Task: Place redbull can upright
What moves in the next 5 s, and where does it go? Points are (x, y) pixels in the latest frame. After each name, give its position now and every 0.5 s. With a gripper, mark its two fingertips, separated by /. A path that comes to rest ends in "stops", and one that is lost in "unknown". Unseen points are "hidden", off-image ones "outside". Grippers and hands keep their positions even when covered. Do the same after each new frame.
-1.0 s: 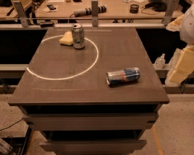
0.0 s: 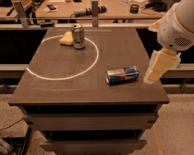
blue and silver Red Bull can: (123, 75) (123, 76) (124, 78) (123, 75) (123, 76) (123, 77) (123, 75) (122, 72) (122, 65) (121, 64) (121, 60)
robot gripper: (148, 81)/(149, 28) (136, 81)/(134, 35) (130, 85)/(123, 45) (127, 90)/(119, 52) (123, 90)/(115, 57) (119, 87)/(112, 62) (115, 80)/(112, 68) (115, 76)/(112, 65) (113, 67)/(113, 56) (113, 65)/(115, 55) (116, 59)/(120, 50)

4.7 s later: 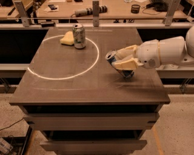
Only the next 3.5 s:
blue and silver Red Bull can: (120, 64) (121, 58) (122, 55) (122, 56) (120, 60) (119, 63) (117, 65) (116, 67)
robot gripper: (113, 64)/(116, 54) (117, 56)/(123, 48) (119, 53)/(126, 46) (118, 54)/(126, 47) (116, 58)/(124, 51) (115, 61)/(123, 53) (114, 63)/(121, 56) (113, 64)/(120, 58)

